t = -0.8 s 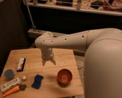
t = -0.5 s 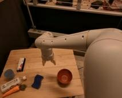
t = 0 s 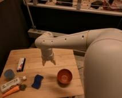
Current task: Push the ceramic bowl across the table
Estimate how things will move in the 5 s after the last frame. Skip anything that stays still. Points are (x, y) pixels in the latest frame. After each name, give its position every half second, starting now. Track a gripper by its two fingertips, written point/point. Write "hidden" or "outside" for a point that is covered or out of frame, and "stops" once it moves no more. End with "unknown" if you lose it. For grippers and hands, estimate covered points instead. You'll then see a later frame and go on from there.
red ceramic bowl: (65, 76) (65, 76) (65, 76) (65, 76) (65, 76) (65, 76) (65, 76) (65, 76) (65, 76) (72, 76) (74, 76)
robot's right gripper: (43, 64)/(55, 63) (43, 64)/(55, 63) (43, 64)/(55, 63) (43, 64)/(55, 63) (43, 64)/(55, 63) (42, 64)/(54, 63) (44, 69)/(53, 67) (50, 73)/(51, 73) (52, 77)/(53, 77) (61, 79)/(62, 79) (61, 76)/(62, 76)

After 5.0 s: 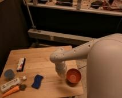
red ceramic bowl: (74, 76) (74, 76) (74, 76) (76, 77) (79, 77) (82, 77) (81, 77) (81, 77) (84, 78) (91, 82) (98, 87)
robot's right gripper: (61, 76)/(62, 76) (56, 73)/(57, 73) (60, 74)/(61, 74) (65, 76)/(66, 76) (69, 79)/(70, 78) (71, 81)/(72, 81) (68, 79)/(69, 80) (68, 78)/(69, 78) (72, 79)/(73, 79) (76, 79)/(77, 79) (71, 77)/(72, 77)

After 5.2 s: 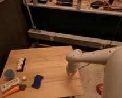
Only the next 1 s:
red ceramic bowl: (101, 89) (104, 85) (104, 85)
robot's right gripper: (67, 73)/(71, 74) (60, 66)/(72, 68) (61, 65)/(73, 66)

